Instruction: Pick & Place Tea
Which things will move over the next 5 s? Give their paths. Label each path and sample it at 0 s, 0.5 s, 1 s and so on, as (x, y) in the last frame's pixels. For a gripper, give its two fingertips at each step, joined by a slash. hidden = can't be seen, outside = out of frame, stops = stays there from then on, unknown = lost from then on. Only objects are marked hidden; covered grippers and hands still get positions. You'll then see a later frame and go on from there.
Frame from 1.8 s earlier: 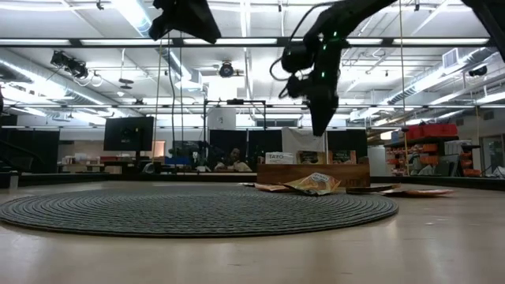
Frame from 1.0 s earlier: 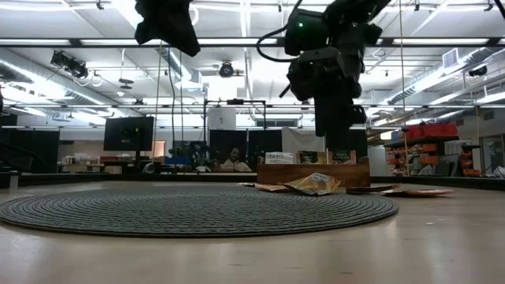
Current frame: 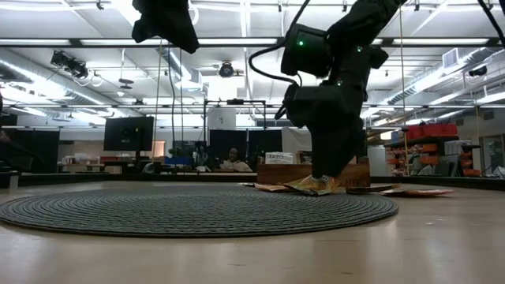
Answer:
yellow tea packet: (312, 185) (312, 184) (306, 121) (257, 24) hidden hidden hidden hidden hidden (256, 6) (251, 14)
robot's left gripper: (194, 53)/(197, 49) (194, 53)/(197, 49) (196, 52)/(200, 48) (226, 24)/(231, 19) outside outside outside outside outside (248, 2)/(248, 2) (243, 11)/(243, 11)
robot's right gripper: (318, 178)/(327, 184) (322, 181)/(323, 181) (309, 119)/(309, 119) (266, 28)/(266, 28) outside outside outside outside outside outside outside/(251, 13)

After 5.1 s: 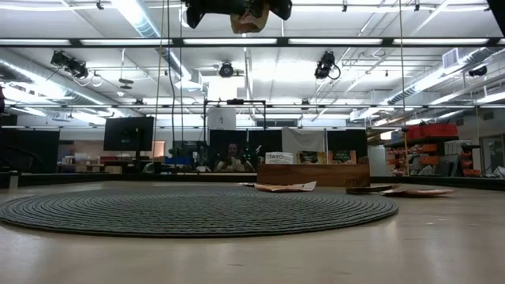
yellow tea packet: (249, 16) (255, 22) (281, 63) (304, 115) (312, 144) (312, 157) stops
robot's left gripper: (242, 13)/(242, 13) (241, 15)/(242, 13) (219, 38)/(222, 31) (219, 37)/(222, 30) (231, 22)/(234, 14) (232, 21)/(235, 12) (232, 21)/(235, 12) (227, 56)/(233, 49) (230, 133)/(242, 122) (239, 160)/(253, 156) (234, 181)/(250, 178)
robot's right gripper: (251, 1)/(251, 13) (256, 17)/(256, 17) (286, 54)/(286, 54) (306, 109)/(306, 109) (312, 134)/(312, 134) (311, 151)/(311, 151) (313, 151)/(314, 150) (317, 89)/(320, 93) (321, 37)/(325, 48) (319, 27)/(323, 41) (319, 24)/(322, 38)

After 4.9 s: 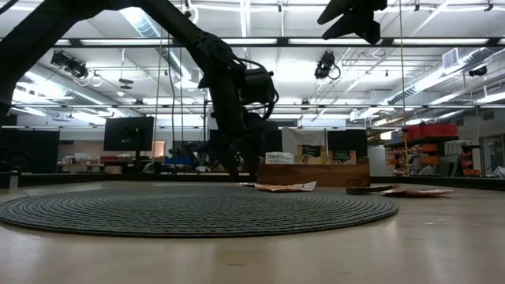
red tea packet: (254, 185) (254, 185) (256, 182) (253, 164) (261, 120) (272, 71) (278, 50) (280, 51) (322, 62) (338, 101) (342, 136)
orange and white tea packet: (285, 187) (285, 187) (285, 187) (275, 188) stops
round gray woven placemat: (198, 211) (198, 211) (198, 211) (190, 225) stops
robot's left gripper: (236, 177)/(251, 174) (234, 183)/(249, 181) (230, 190)/(231, 190) (229, 166)/(229, 166) (247, 111)/(247, 111) (260, 64)/(260, 64) (265, 59)/(265, 59) (264, 60)/(265, 59) (245, 72)/(251, 66) (240, 66)/(246, 58) (230, 50)/(235, 40)
robot's right gripper: (319, 25)/(323, 39) (319, 24)/(322, 38) (319, 25)/(322, 38) (319, 26)/(323, 39) (313, 38)/(321, 51) (287, 30)/(299, 49) (285, 37)/(297, 56) (289, 47)/(289, 47) (330, 54)/(330, 55) (342, 92)/(342, 92) (341, 125)/(341, 125)

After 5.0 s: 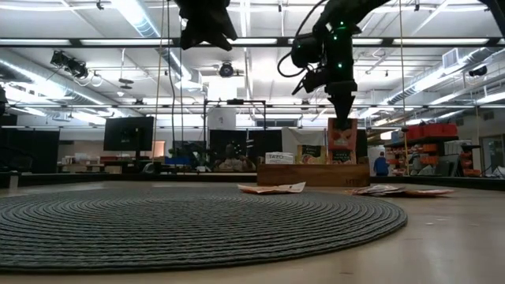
red tea packet: (342, 136) (343, 148) (343, 160) stops
robot's left gripper: (230, 50)/(235, 40) (226, 52)/(231, 43) (226, 52)/(231, 43) (226, 52)/(231, 43) (224, 52)/(228, 42) (201, 63)/(203, 55) (193, 66)/(193, 58) (188, 67)/(188, 60) stops
robot's right gripper: (341, 125)/(341, 125) (342, 140)/(342, 140) (342, 152)/(342, 152) (339, 141)/(338, 139) (310, 80)/(314, 85) (284, 91)/(295, 103) (281, 144)/(297, 152) (291, 178)/(305, 180) (293, 182)/(306, 184) (294, 183)/(304, 184) (293, 189)/(304, 190)

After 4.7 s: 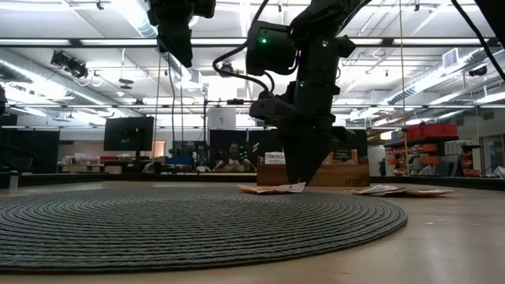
orange and white tea packet: (272, 189) (275, 189) (279, 189) (275, 147) (269, 55) (280, 21) (273, 11) (268, 7) (262, 3) (263, 12) (260, 21)
robot's left gripper: (188, 67)/(189, 60) (188, 67)/(189, 60) (188, 67)/(189, 60) (196, 64)/(197, 57) (227, 41)/(228, 29) (251, 25)/(254, 13) (258, 7)/outside (258, 13)/outside (250, 17)/outside (254, 13)/(254, 12) (247, 32)/(247, 32)
robot's right gripper: (293, 182)/(304, 184) (292, 190)/(303, 191) (299, 189)/(300, 189) (288, 127)/(288, 127) (288, 45)/(288, 45) (299, 12)/(299, 12) (293, 3)/(293, 3) outside outside outside (279, 4)/(287, 23)

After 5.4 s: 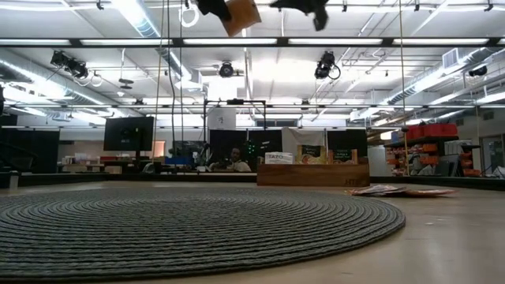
orange and white tea packet: (241, 14) (239, 9) (241, 8) (251, 10) (264, 12) (276, 15) (285, 36) (278, 26) (275, 24) (274, 24) hidden
robot's left gripper: (228, 18)/(228, 18) (227, 10)/(228, 10) (230, 10)/(231, 10) (232, 9)/(236, 11) (211, 2)/outside outside (242, 25)/(243, 9) (259, 34)/(261, 20) (260, 30)/(260, 26) (260, 25)/(260, 25) outside
robot's right gripper: outside/(270, 6) outside/(250, 3) outside/(250, 2) (250, 2)/(250, 2) (269, 6)/(269, 6) (286, 5)/(286, 5) (293, 29)/(293, 29) (288, 19)/(288, 19) (287, 17)/(287, 17) outside outside

